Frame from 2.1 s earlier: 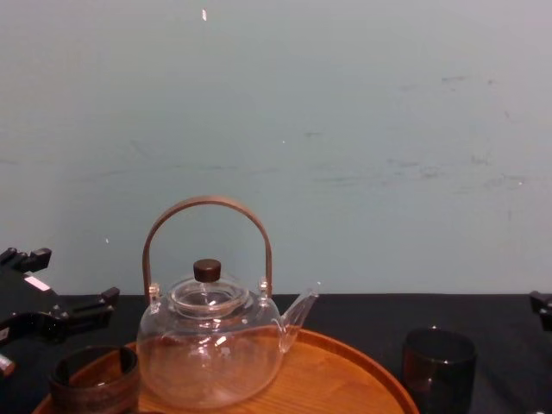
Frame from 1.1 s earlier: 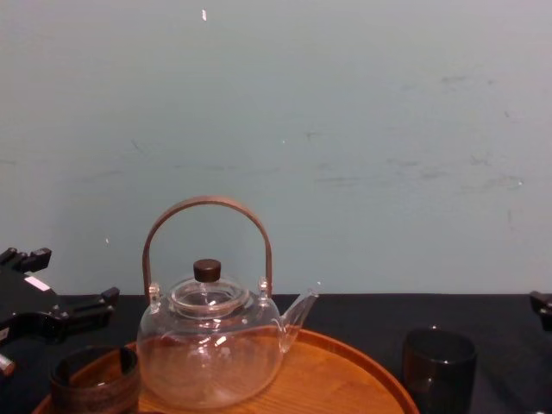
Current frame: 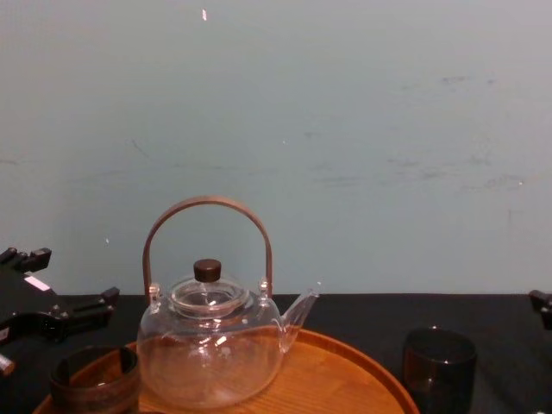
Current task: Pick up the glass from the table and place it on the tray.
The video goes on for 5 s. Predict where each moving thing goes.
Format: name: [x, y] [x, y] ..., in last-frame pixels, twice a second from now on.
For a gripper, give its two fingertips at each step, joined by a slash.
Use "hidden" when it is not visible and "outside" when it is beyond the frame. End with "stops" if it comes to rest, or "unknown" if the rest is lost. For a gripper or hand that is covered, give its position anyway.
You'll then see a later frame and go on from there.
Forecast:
right gripper: [532, 299]/[550, 268] [548, 295]/[550, 267] outside outside outside outside outside outside outside outside outside

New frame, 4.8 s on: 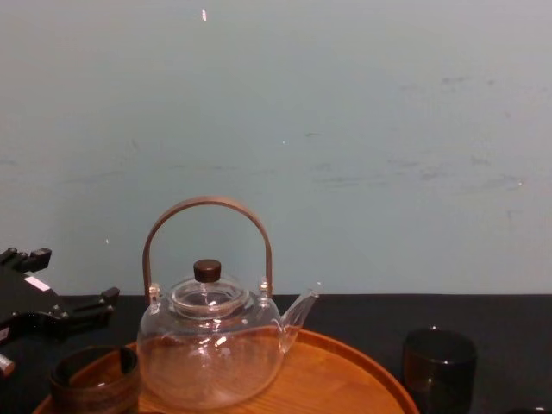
smoky brown glass: [530, 411] [530, 411] [529, 407] [516, 398] [456, 384] [396, 369] [390, 367] [394, 357] [364, 369] [329, 383] [320, 393]
right gripper: outside outside outside outside outside [362, 386]/[400, 335] [367, 385]/[406, 335] [370, 365]/[411, 322] [338, 387]/[378, 338] [301, 410]/[342, 361] [290, 412]/[332, 384]

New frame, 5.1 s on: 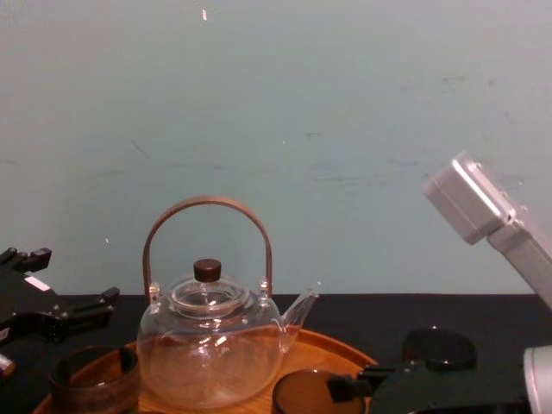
smoky brown glass: [319, 395] [322, 400] [321, 405] stops
right gripper: [289, 412]/[331, 389] [291, 412]/[334, 400] [292, 412]/[336, 407] [290, 412]/[337, 407] [285, 412]/[338, 404] [310, 412]/[357, 396] [375, 404]/[416, 373] [450, 378]/[498, 342] [487, 378]/[540, 344] [472, 382]/[527, 353] [447, 372]/[502, 344]

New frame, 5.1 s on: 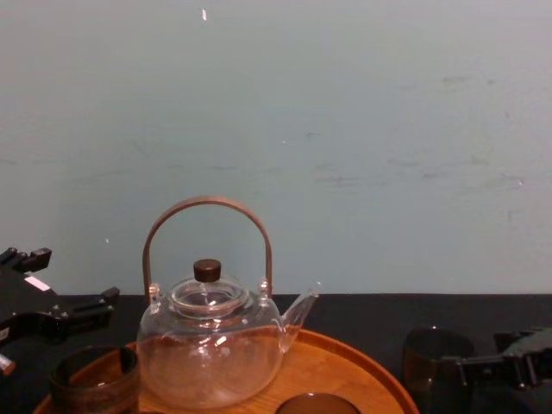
smoky brown glass: [439, 372] [439, 372] [439, 372] [439, 371] [440, 371] [436, 364] [414, 337] [391, 309] [357, 312] [341, 332] [342, 349]
right gripper: [442, 369]/[498, 342] [423, 367]/[477, 342] [413, 362]/[465, 338] [409, 361]/[459, 337] [409, 361]/[457, 338] [405, 355]/[451, 332] [385, 327]/[430, 302] [365, 300]/[409, 272] [331, 305]/[376, 274] [315, 328]/[359, 294] [317, 347]/[359, 313]

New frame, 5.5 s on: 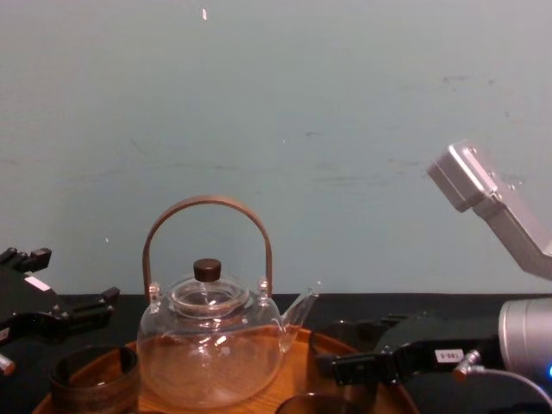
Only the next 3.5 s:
right gripper: [318, 366]/[358, 332] [318, 373]/[360, 336] [317, 373]/[362, 334] [355, 362]/[399, 323] [392, 350]/[436, 312] [430, 339]/[474, 301] [458, 323]/[512, 294] [486, 306]/[550, 287]

